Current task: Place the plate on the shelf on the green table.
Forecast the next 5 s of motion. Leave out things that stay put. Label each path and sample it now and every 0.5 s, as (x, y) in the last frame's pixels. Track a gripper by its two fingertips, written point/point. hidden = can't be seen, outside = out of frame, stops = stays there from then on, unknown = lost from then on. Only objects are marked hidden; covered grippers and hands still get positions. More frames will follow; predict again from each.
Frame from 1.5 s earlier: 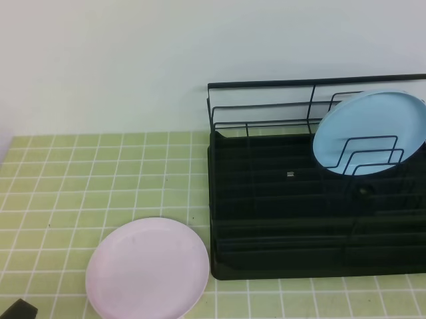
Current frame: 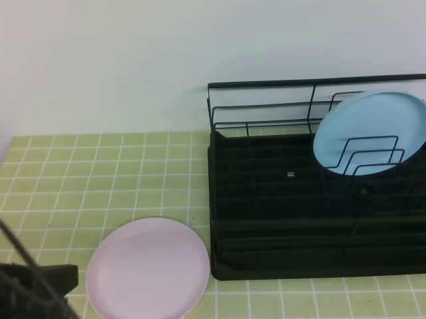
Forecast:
pink plate: (148, 270) (148, 270) (148, 270) (148, 270) (148, 270) (150, 270) (150, 261) stops
left gripper: (77, 271)/(67, 302) (90, 274)/(73, 296) (105, 256)/(86, 278) (119, 248)/(101, 273) (127, 247)/(107, 272) (126, 246)/(102, 268) (121, 227)/(94, 245) (110, 217)/(81, 232) (115, 225)/(91, 243) (125, 233)/(104, 254) (127, 231)/(102, 251)

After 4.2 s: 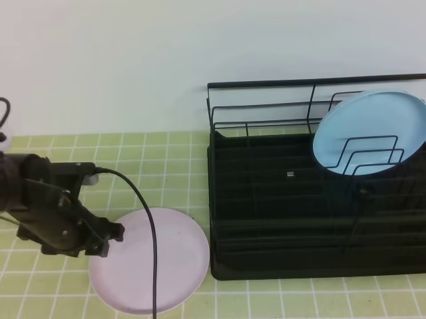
pink plate: (150, 261) (150, 261) (144, 251) (137, 186) (179, 148) (251, 148) (276, 151) (278, 157) (280, 167) (328, 145) (410, 96)
left gripper: (122, 233)/(104, 253) (127, 234)/(104, 254) (121, 222)/(97, 237) (100, 163)/(82, 174) (123, 128)/(111, 138) (178, 126)/(172, 136) (197, 127)/(192, 136) (200, 130)/(195, 137) (210, 141)/(203, 148) (234, 145)/(240, 159) (198, 165)/(195, 177)
right gripper: outside outside outside outside outside (386, 161)/(366, 174) (375, 149)/(364, 169) (340, 156)/(341, 170) (322, 171)/(327, 177) (365, 132)/(369, 138) outside

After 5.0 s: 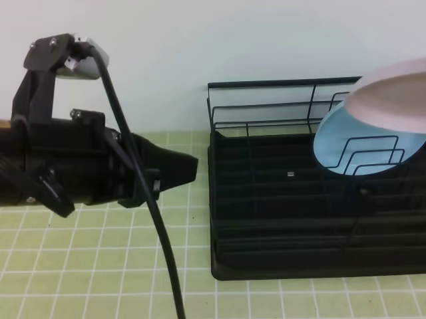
pink plate: (410, 96) (393, 109) (382, 120) (375, 127) (380, 137) (380, 149) (377, 154) (376, 153) (374, 149) (375, 144) (375, 141)
left gripper: (198, 165)/(195, 177) (191, 170)/(188, 182) (188, 172)/(184, 185) (186, 172)/(183, 185) (186, 171)/(182, 185) (185, 169)/(182, 183) (185, 165)/(182, 179) (183, 159)/(181, 173) stops
right gripper: outside (423, 120)/(425, 113) (423, 126)/(424, 118) (422, 138)/(422, 128) (420, 146)/(420, 136) (416, 130)/(423, 124) outside (402, 154)/(419, 148) (412, 167)/(417, 148) (410, 144)/(420, 138) (411, 95)/(423, 97)

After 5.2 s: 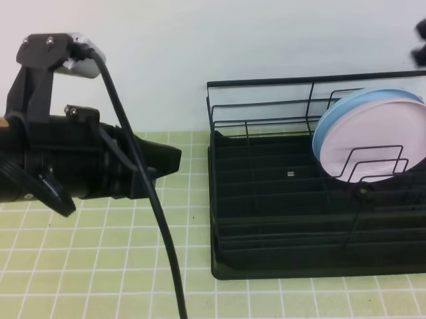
left gripper: (181, 154)/(178, 168) (164, 171)/(157, 198) (156, 167)/(153, 206) (159, 165)/(154, 202) (117, 151)/(116, 191) (64, 134)/(69, 179) outside outside outside outside outside

